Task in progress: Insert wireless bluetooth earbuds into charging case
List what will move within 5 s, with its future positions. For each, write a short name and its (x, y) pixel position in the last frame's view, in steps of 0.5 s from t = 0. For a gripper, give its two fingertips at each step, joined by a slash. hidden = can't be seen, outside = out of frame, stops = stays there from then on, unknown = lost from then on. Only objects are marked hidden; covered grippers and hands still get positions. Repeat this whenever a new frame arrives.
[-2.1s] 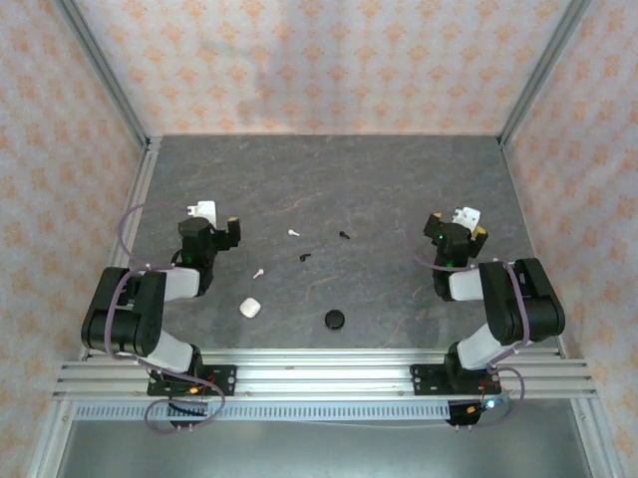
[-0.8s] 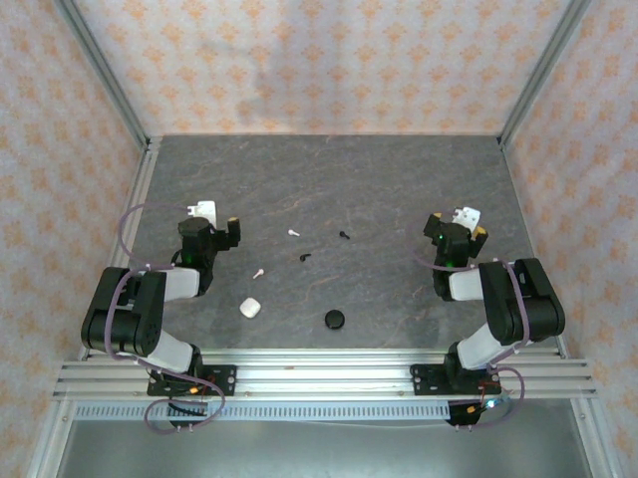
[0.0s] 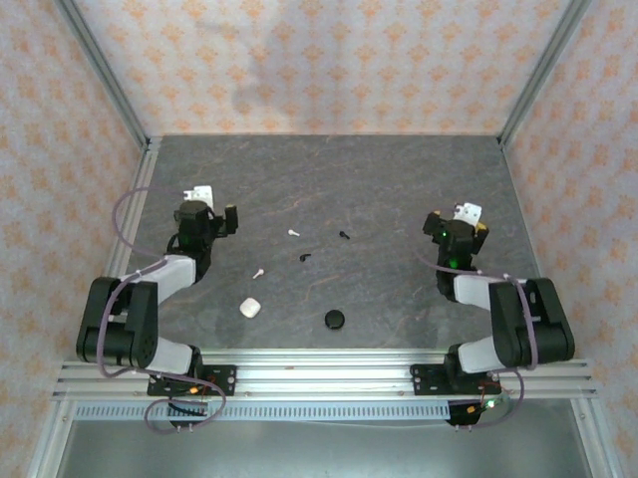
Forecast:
round black charging case: (335, 320) (335, 320) (335, 320) (335, 320) (335, 320) (335, 320) (334, 315) (335, 264) (335, 224) (335, 219) (329, 210)
robot's left gripper: (192, 207)/(228, 206) (184, 202)/(221, 198) (207, 240)/(236, 234) (229, 276)/(259, 273) (224, 279)/(252, 274) (218, 283)/(247, 276) (221, 280)/(250, 273) (247, 242)/(272, 239) (302, 227)/(323, 232) (330, 217)/(339, 217) (336, 213)/(337, 213)
robot's right gripper: (437, 214)/(473, 220) (444, 190)/(481, 199) (425, 212)/(456, 221) (336, 289)/(366, 278) (321, 320)/(345, 305) (321, 329)/(342, 313) (327, 325)/(341, 315) (319, 257)/(336, 255) (320, 216)/(336, 224) (319, 212)/(334, 221) (321, 202)/(339, 215)

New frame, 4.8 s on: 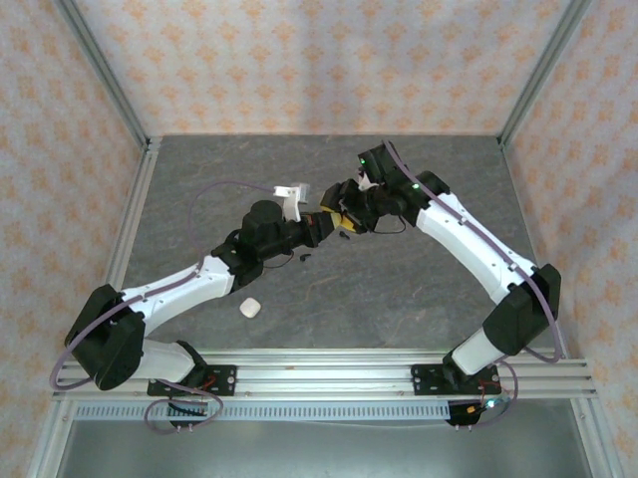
round black charging case: (335, 216) (320, 201) (325, 175) (325, 168) (325, 176) (324, 184) (326, 187) (326, 194) stops
robot's left gripper: (337, 216)/(338, 216) (325, 202)/(327, 201) (332, 177)/(333, 177) (332, 170)/(333, 169) (331, 176)/(335, 174) (320, 180)/(330, 177) (309, 187)/(319, 189) (317, 192)/(324, 195) (321, 197)/(328, 199) (324, 201)/(327, 202) (320, 206)/(322, 207)
robot's right gripper: (321, 210)/(337, 220) (336, 175)/(347, 185) (330, 174)/(337, 180) (330, 167)/(332, 170) (330, 172)/(330, 173) (330, 183)/(331, 183) (334, 185)/(335, 185) (333, 191)/(334, 191) stops

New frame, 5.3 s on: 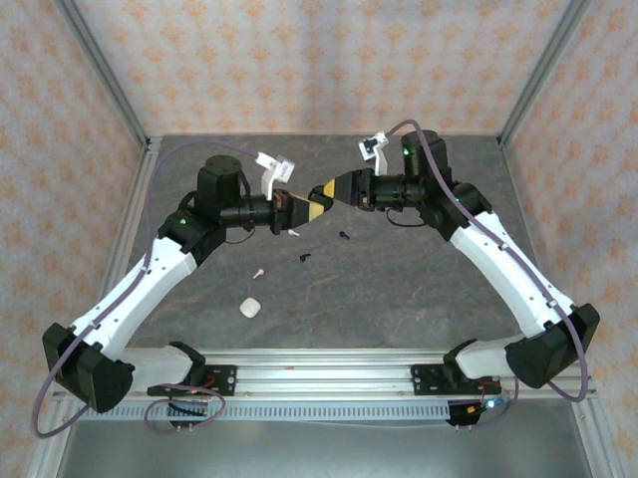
round black charging case: (321, 198) (314, 204) (307, 209) (303, 211) (300, 213) (296, 214) (281, 231) (262, 244) (252, 247) stops
robot's left gripper: (318, 207)/(320, 208) (310, 216)/(312, 218) (304, 216)/(306, 218) (303, 216)/(305, 217) (300, 220)/(302, 222) (293, 222)/(295, 224) (276, 237)/(278, 239) (259, 253)/(261, 255) (248, 255)/(250, 257) stops
robot's right gripper: (326, 194)/(331, 194) (325, 199)/(332, 200) (317, 198)/(328, 199) (307, 206)/(315, 205) (304, 202)/(311, 202) (306, 204)/(316, 206) (317, 209)/(331, 209) (291, 251)/(302, 242) (293, 254)/(305, 245) (294, 264)/(307, 256) (295, 266)/(308, 259)

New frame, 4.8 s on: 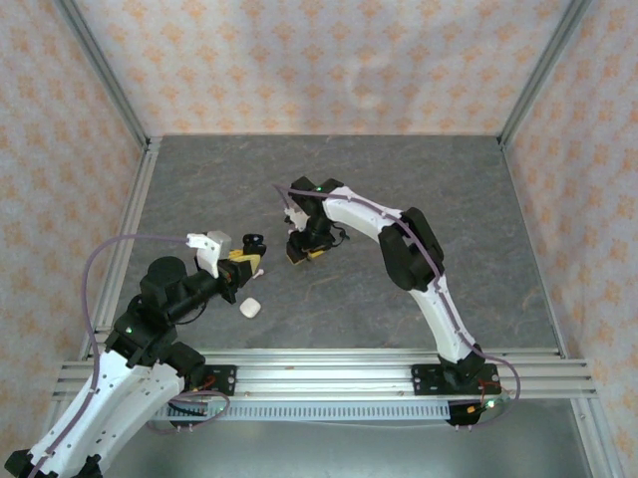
round black charging case: (254, 246) (254, 246) (254, 247) (253, 248) (255, 249) (257, 249) (257, 250) (259, 250) (261, 252) (264, 253) (267, 243)
robot's right gripper: (295, 265)/(308, 258) (295, 267)/(308, 262) (293, 267)/(307, 262) (289, 261)/(302, 255) (293, 264)/(305, 256) (295, 266)/(305, 260) (295, 265)/(305, 260) (295, 265)/(304, 260) (295, 263)/(302, 259) (297, 262)/(301, 260) (299, 239)/(303, 238)

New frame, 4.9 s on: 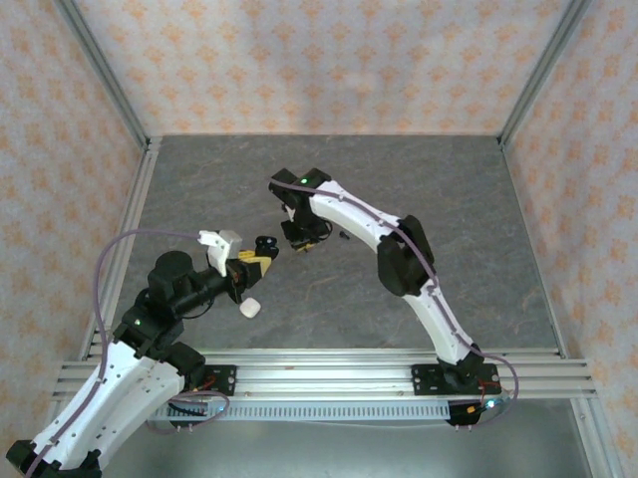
round black charging case: (266, 248) (268, 221) (283, 199) (281, 196) (280, 197) (280, 198) (281, 199) (280, 201) (275, 206) (279, 213) (291, 215)
black earbud: (305, 248) hidden hidden hidden hidden hidden hidden hidden (272, 198) (274, 205) (286, 207)
robot's left gripper: (264, 257)/(266, 258) (267, 229)/(269, 231) (282, 207)/(284, 209) (280, 202)/(283, 205) (279, 205)/(282, 207) (279, 205)/(282, 207) (280, 208)/(283, 210) (279, 208)/(281, 210) (272, 215)/(274, 217) (275, 221)/(277, 223) (289, 223)/(291, 225)
robot's right gripper: (299, 249)/(302, 248) (307, 201)/(310, 200) (302, 166)/(306, 165) (275, 182)/(278, 180) (276, 187)/(278, 185) (275, 194)/(278, 192) (275, 200)/(281, 194) (274, 197)/(283, 189) (294, 163)/(308, 155) (327, 188)/(343, 184) (335, 224)/(349, 220)

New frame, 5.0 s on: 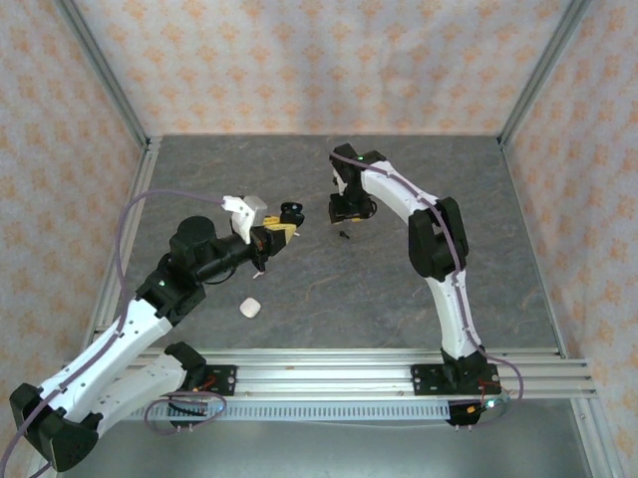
round black charging case: (291, 215) (283, 217) (277, 219) (283, 218) (287, 216) (288, 217) (288, 218) (286, 220) stops
black earbud: (286, 207) (278, 209) (271, 211) (277, 210) (281, 207) (282, 208) (283, 209) (281, 211) (280, 214) stops
black earbud: (344, 235) (344, 235) (342, 236) (340, 234) (341, 234) (340, 235) (339, 235) (333, 234) (327, 233) stops
robot's left gripper: (289, 223)/(291, 225) (282, 224)/(284, 227) (272, 228)/(274, 230) (280, 227)/(282, 229) (284, 225)/(287, 227) (286, 226)/(289, 228) (285, 226)/(287, 228) (283, 228)/(285, 230) (282, 231)/(284, 233) stops
robot's right gripper: (335, 224)/(349, 220) (334, 235)/(348, 232) (327, 244)/(340, 244) (330, 234)/(342, 237) (332, 229)/(344, 233) (335, 232)/(345, 235) (334, 232)/(344, 235) (322, 233)/(331, 234) (322, 231)/(330, 232) (320, 223)/(335, 226) (315, 231)/(329, 238)

